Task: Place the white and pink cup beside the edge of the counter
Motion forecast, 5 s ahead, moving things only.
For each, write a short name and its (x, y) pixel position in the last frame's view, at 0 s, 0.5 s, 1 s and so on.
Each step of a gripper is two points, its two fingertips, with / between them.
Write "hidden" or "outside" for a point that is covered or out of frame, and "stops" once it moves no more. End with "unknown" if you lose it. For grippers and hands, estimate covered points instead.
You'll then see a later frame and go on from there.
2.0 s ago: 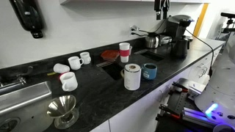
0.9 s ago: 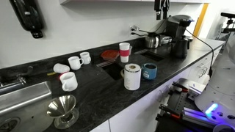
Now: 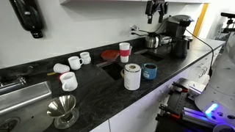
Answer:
gripper: (159, 22)/(150, 23) (157, 30)/(146, 31) (156, 31)/(145, 32) (149, 39)/(136, 37) (147, 41)/(135, 40) (146, 42)/(134, 39) (141, 46)/(130, 42) (139, 47)/(128, 43) (136, 48)/(126, 45) (134, 48)/(124, 44) (133, 48)/(123, 44)

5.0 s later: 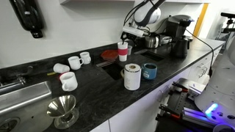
white cup with pink sleeve: (123, 51) (123, 51) (123, 51) (123, 51) (123, 51) (123, 51) (124, 50) (130, 49) (144, 48) (155, 51) (159, 54)
gripper: (133, 48)/(123, 44) (133, 45)/(123, 42) (134, 46)/(124, 42) (133, 46)/(124, 43) (132, 49)/(124, 46) (129, 49)/(126, 48) (129, 48)/(128, 48) (137, 46)/(136, 46) (150, 44)/(149, 44) (162, 46)/(161, 46) (165, 49)/(164, 49)

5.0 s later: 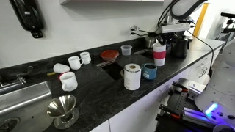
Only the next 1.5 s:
white cup with pink sleeve: (159, 54) (159, 56) (162, 59) (163, 59)
gripper: (165, 49)/(164, 49) (165, 50)/(164, 50) (167, 50)/(162, 51) (171, 48)/(159, 49)

